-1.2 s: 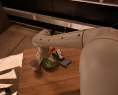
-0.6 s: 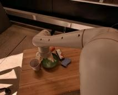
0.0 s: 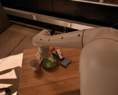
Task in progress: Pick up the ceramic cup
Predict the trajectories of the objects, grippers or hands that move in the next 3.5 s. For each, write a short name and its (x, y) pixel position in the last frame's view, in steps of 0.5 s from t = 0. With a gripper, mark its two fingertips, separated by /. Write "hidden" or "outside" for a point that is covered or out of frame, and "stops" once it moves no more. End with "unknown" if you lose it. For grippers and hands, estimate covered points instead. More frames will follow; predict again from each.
robot's right gripper: (41, 63)/(52, 62) (41, 63)/(52, 62) (41, 63)/(52, 61) (35, 63)/(46, 58) (37, 64)/(47, 59) (35, 65)/(45, 60) (38, 65)/(44, 63) (37, 63)/(38, 63)

